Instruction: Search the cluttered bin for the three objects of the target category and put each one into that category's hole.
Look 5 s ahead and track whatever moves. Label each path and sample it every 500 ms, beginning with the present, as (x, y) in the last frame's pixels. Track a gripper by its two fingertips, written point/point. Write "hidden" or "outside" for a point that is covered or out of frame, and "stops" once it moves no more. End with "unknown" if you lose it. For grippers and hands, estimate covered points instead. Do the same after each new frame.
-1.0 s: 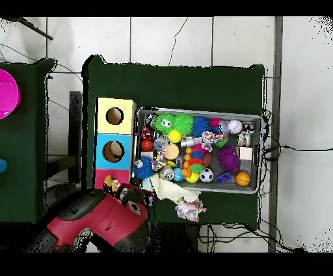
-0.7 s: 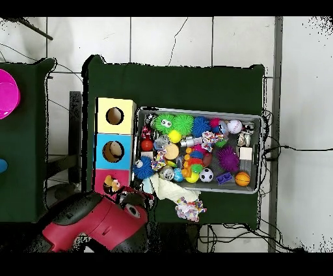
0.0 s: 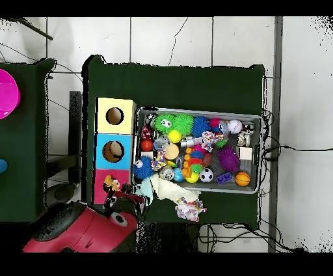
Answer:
gripper: (128, 185)/(128, 185) (121, 187)/(121, 187) (127, 184)/(127, 184) (129, 183)/(129, 183) (126, 184)/(126, 184) (125, 182)/(125, 182) (120, 180)/(120, 180) (118, 180)/(118, 180) (119, 180)/(119, 180) (121, 181)/(121, 181) (123, 179)/(123, 179)

